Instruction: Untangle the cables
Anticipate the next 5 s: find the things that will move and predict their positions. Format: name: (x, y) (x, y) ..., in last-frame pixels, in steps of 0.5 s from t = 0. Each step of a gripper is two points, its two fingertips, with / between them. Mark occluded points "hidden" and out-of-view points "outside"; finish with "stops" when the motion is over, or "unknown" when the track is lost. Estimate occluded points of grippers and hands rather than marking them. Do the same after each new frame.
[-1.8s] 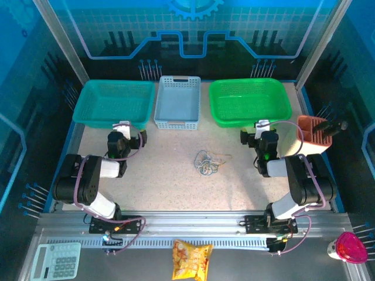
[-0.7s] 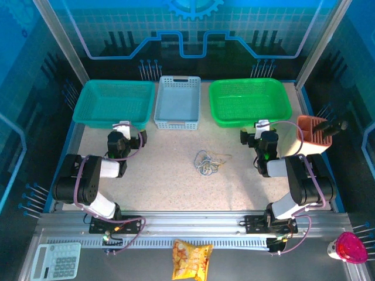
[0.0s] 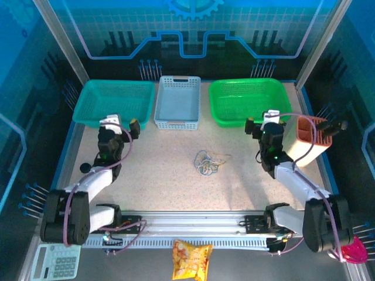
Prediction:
robot's left gripper: (112, 122)/(133, 120) (117, 115)/(134, 108) (143, 138)/(160, 134) (147, 149)/(164, 144) (148, 145)/(165, 140) (144, 139)/(161, 133) stops
robot's right gripper: (253, 119)/(275, 121) (245, 122)/(263, 124) (221, 154)/(235, 155) (214, 162)/(227, 161) (212, 165)/(227, 161) (211, 162)/(224, 158) (209, 159)/(217, 156) (210, 153)/(210, 153) (206, 160)/(219, 154) (209, 166)/(220, 161) (211, 157)/(211, 157)

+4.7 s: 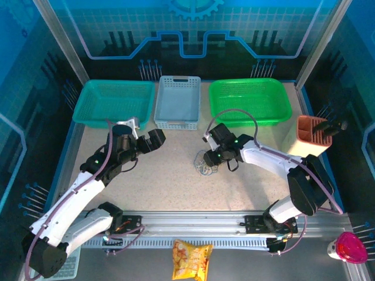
white cable: (206, 162) (205, 154) (203, 146) (202, 141) (200, 138) (199, 137) (199, 138) (200, 135) (175, 102) (144, 84) (130, 88)
robot's left gripper: (146, 140)/(163, 134) (147, 141)/(163, 134) (150, 140)/(166, 133) (158, 140)/(171, 133) (166, 139)/(171, 127) (174, 133)/(177, 122) (183, 127)/(185, 119) (186, 117)/(186, 116) (161, 77)/(161, 76) (127, 49)/(128, 49) (115, 61)/(115, 61)
robot's right gripper: (208, 160)/(215, 156) (209, 153)/(209, 153) (209, 137)/(209, 137) (208, 134)/(208, 134) (206, 130)/(206, 130) (204, 126)/(204, 126) (204, 128)/(204, 128) (206, 133)/(206, 133) (202, 142)/(213, 139) (205, 143)/(223, 138) (213, 144)/(233, 142)

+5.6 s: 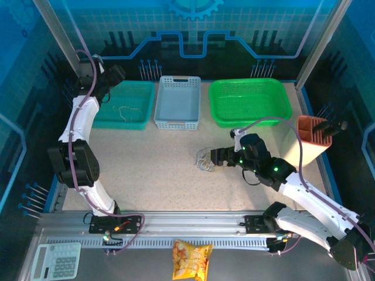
yellow cable: (218, 166) (218, 166) (218, 166) (218, 166) (218, 166) (218, 165) (219, 165) (218, 162) (214, 148) (212, 142) (211, 144)
robot's left gripper: (108, 80)/(120, 72) (122, 81)/(135, 69) (158, 122)/(173, 116) (165, 132)/(181, 127) (169, 134)/(185, 129) (171, 134)/(187, 129) (172, 134)/(188, 130) stops
robot's right gripper: (213, 151)/(231, 148) (213, 154)/(228, 153) (233, 160)/(242, 163) (229, 162)/(236, 167) (226, 160)/(232, 165) (229, 163)/(234, 167) (227, 164)/(233, 168) (228, 158)/(228, 158) (218, 131)/(218, 131) (213, 127)/(213, 127) (216, 127)/(216, 127)

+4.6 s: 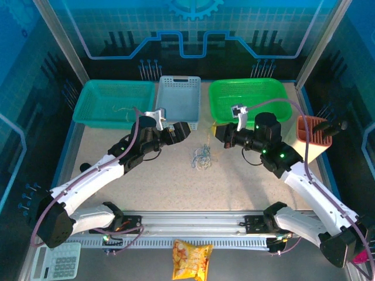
yellow cable: (212, 142) (211, 145) (210, 149) (210, 149) (210, 149) (212, 149) (212, 149) (213, 145) (214, 142) (214, 140) (214, 139)
tangled bundle of blue, grey and white cables: (202, 158) (205, 159) (208, 160) stops
robot's left gripper: (174, 132)/(189, 127) (175, 133)/(190, 129) (174, 138)/(189, 134) (191, 138)/(200, 128) (206, 141)/(211, 128) (211, 135)/(212, 128) (207, 124)/(207, 120) (195, 128)/(199, 121) (190, 142)/(200, 146) (204, 144)/(215, 151) (209, 141)/(216, 146)
robot's right gripper: (213, 127)/(213, 127) (215, 128)/(215, 128) (212, 137)/(212, 137) (210, 136)/(210, 136) (209, 137)/(209, 137) (211, 139)/(211, 139) (213, 141)/(213, 141) (215, 137)/(215, 137) (216, 128)/(216, 128) stops

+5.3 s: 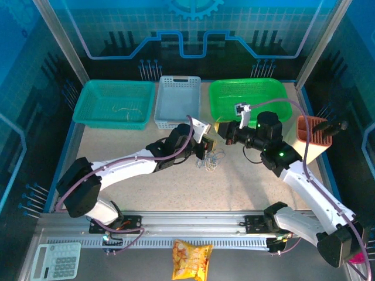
yellow cable: (214, 138) (213, 122) (202, 121) (192, 116) (190, 113) (191, 114) (191, 114) (191, 113) (194, 111) (199, 109) (203, 106)
robot's left gripper: (213, 142)/(213, 142) (213, 132)/(213, 132) (202, 122)/(202, 122) (195, 114)/(196, 114) (195, 110)/(195, 110) (196, 111)/(196, 111) (196, 112)/(196, 112) (195, 108)/(195, 108) (197, 108)/(197, 108) (196, 110)/(196, 110) (191, 115)/(196, 113)
robot's right gripper: (216, 124)/(216, 124) (211, 121)/(224, 119) (222, 120)/(234, 118) (217, 123)/(224, 127) (206, 117)/(211, 123) (203, 113)/(204, 115) (205, 107)/(207, 111) (210, 110)/(212, 117) (201, 107)/(202, 116) (202, 103)/(202, 103) (210, 82)/(210, 82)

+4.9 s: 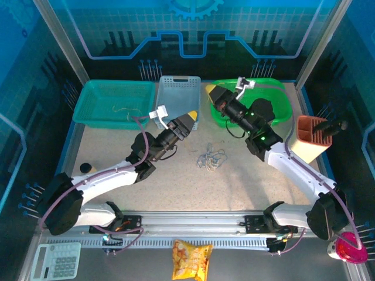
yellow cable: (202, 108) (205, 100) (205, 94) (199, 98) (186, 88) (209, 68) (233, 74) (236, 87) (237, 91) (237, 96) (237, 97)
robot's left gripper: (192, 114)/(196, 112) (189, 119)/(196, 116) (185, 122)/(193, 119) (185, 126)/(195, 122) (177, 122)/(185, 121) (175, 124)/(184, 122) (173, 126)/(183, 124) (175, 125)/(185, 123) (175, 127)/(186, 124) (176, 133)/(190, 131) (172, 141)/(189, 139)
robot's right gripper: (207, 88)/(207, 88) (218, 60)/(218, 60) (246, 20)/(246, 20) (200, 74)/(200, 74) (178, 70)/(178, 70) (214, 29)/(214, 29) (244, 30)/(244, 30) (236, 79)/(236, 79) (240, 77)/(253, 85) (227, 98)/(241, 103) (225, 150)/(235, 151)

